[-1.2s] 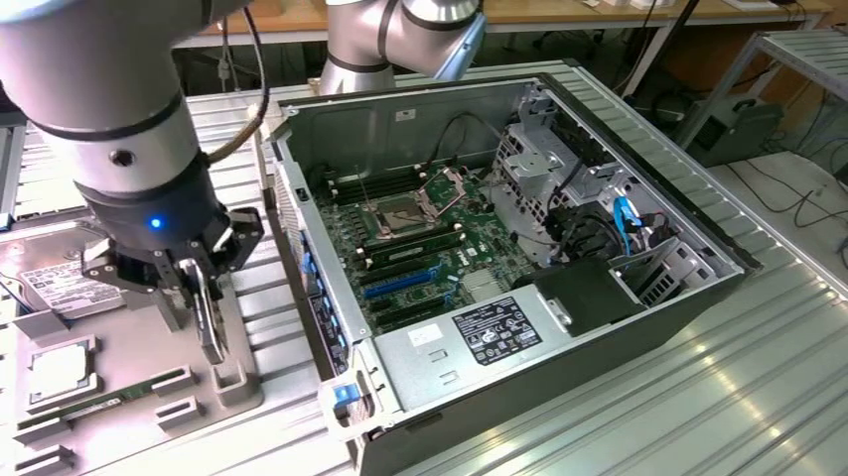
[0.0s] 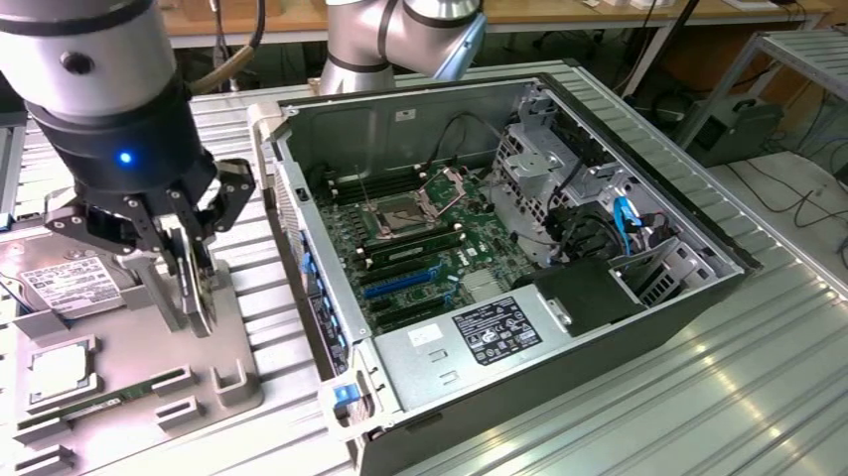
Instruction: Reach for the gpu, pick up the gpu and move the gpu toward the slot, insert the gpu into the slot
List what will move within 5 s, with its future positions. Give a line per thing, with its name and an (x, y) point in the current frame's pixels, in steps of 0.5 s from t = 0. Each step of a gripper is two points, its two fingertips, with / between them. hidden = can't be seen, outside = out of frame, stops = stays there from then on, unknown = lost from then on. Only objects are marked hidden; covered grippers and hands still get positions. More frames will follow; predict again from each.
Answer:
graphics card: (192, 276) (185, 259) (178, 242) (171, 225) (164, 208) (188, 198) (219, 188) (247, 181) (265, 178) (283, 176) (301, 174)
gripper: (202, 258)/(181, 263) (195, 240)/(173, 246) (189, 222)/(164, 228) (181, 203)/(155, 208) (173, 185)/(146, 190) (180, 181)/(154, 186) (224, 174)/(199, 179) (254, 170)/(230, 174) (280, 166)/(257, 171) (300, 163)/(278, 168) (314, 162)/(293, 167)

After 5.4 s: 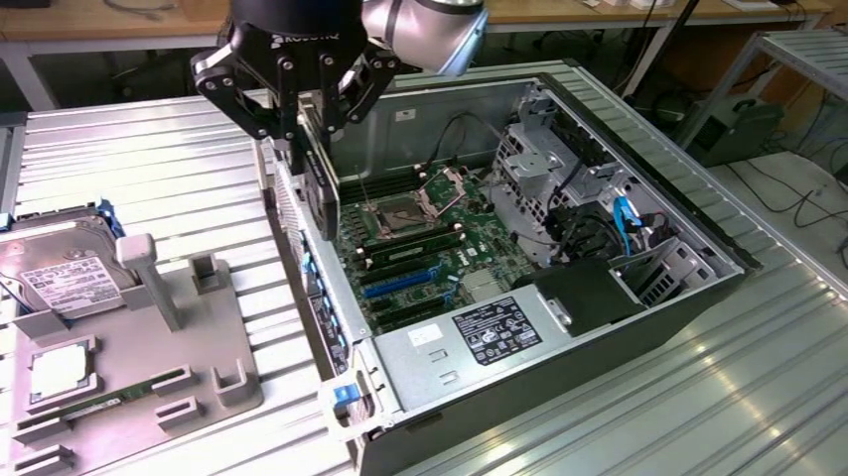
graphics card: (315, 172) (332, 170) (348, 169) (365, 167) (382, 166) (400, 164) (419, 161) (440, 159) (464, 156) (477, 154) (484, 153)
gripper: (323, 161)/(302, 166) (340, 159)/(319, 163) (354, 157)/(334, 162) (367, 156)/(348, 160) (384, 153)/(365, 157) (400, 151)/(382, 155) (419, 148)/(402, 152) (438, 145)/(421, 149) (461, 142)/(444, 146) (473, 141)/(458, 144) (484, 140)/(469, 143)

